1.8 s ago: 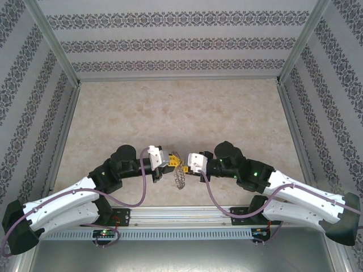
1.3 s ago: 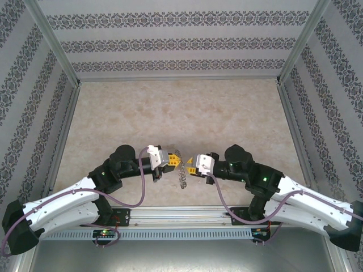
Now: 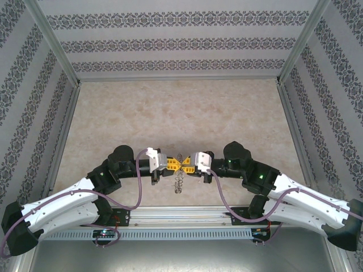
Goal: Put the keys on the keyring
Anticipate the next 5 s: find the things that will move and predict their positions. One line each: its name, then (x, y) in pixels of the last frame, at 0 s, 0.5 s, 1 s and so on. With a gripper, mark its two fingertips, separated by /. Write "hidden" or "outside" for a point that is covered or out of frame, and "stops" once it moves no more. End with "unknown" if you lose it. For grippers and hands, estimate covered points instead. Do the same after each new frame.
robot's right gripper: (182, 168)/(183, 164) (182, 166)/(182, 166) (183, 165)/(183, 165) (183, 161)/(183, 161) (183, 160)/(183, 160) (184, 167)/(184, 162) (181, 169)/(181, 164) (179, 167)/(179, 166) (182, 162)/(182, 162) (182, 162)/(182, 162) (183, 168)/(184, 163)

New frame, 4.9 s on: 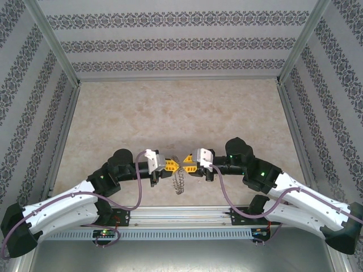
robot's left gripper: (179, 167)/(179, 167) (178, 166)/(178, 167) (179, 167)/(179, 167) (177, 158)/(178, 162) (178, 158)/(179, 162) (179, 162)/(179, 162) stops

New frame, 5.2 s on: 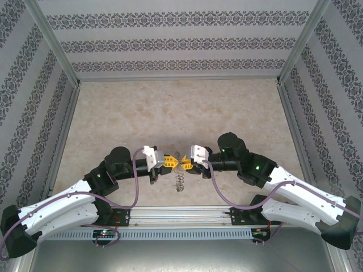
metal ring disc with small keyrings: (179, 172) (178, 172) (174, 173) (170, 174) (168, 175) (168, 176) (168, 177) (169, 177) (173, 180) stops
robot's left gripper: (178, 162)/(178, 163) (178, 164)/(178, 164) (177, 165)/(177, 165) (177, 166)/(177, 166) (176, 167)/(176, 167) (177, 170)/(177, 170) (177, 170)/(177, 171) stops
robot's right gripper: (182, 166)/(182, 162) (181, 164)/(181, 163) (179, 164)/(179, 164) (179, 165)/(179, 165) (178, 166)/(178, 166) (178, 169)/(178, 169) (178, 170)/(178, 170) (178, 170)/(178, 170) (179, 169)/(179, 168) (182, 167)/(182, 161) (179, 177)/(179, 169)

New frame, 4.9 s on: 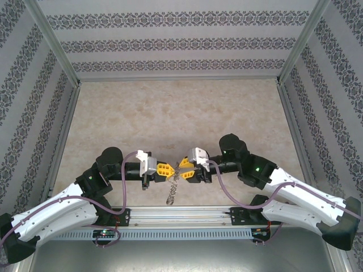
metal ring disc with small keyrings: (174, 184) (174, 178) (169, 180) (172, 178) (174, 177) (173, 177) (172, 177) (176, 167) (167, 149) (154, 135) (161, 142)
robot's left gripper: (175, 172)/(175, 173) (175, 172)/(175, 172) (174, 171)/(174, 172) (173, 169)/(173, 170) (173, 169)/(173, 169) (172, 168)/(172, 169) (171, 167)/(171, 167) (171, 158)/(173, 164) (158, 152)/(164, 160) (145, 148)/(153, 155) (151, 148)/(161, 156)
robot's right gripper: (180, 175)/(180, 167) (177, 179)/(176, 170) (173, 178)/(172, 169) (173, 181)/(173, 172) (173, 179)/(173, 173) (174, 175)/(173, 175) (177, 171)/(177, 170) (181, 164)/(181, 164) (172, 138)/(172, 138) (160, 130)/(161, 130) (175, 156)/(176, 156)

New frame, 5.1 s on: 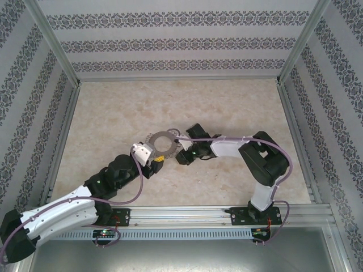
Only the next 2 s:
robot's left gripper: (153, 148)/(163, 157) (146, 131)/(164, 139) (108, 121)/(128, 118) (101, 131)/(121, 129) (104, 129)/(123, 127)
robot's right gripper: (177, 160)/(179, 158) (191, 139)/(206, 128) (229, 127)/(249, 125) (230, 127)/(249, 125) (234, 124)/(253, 124)

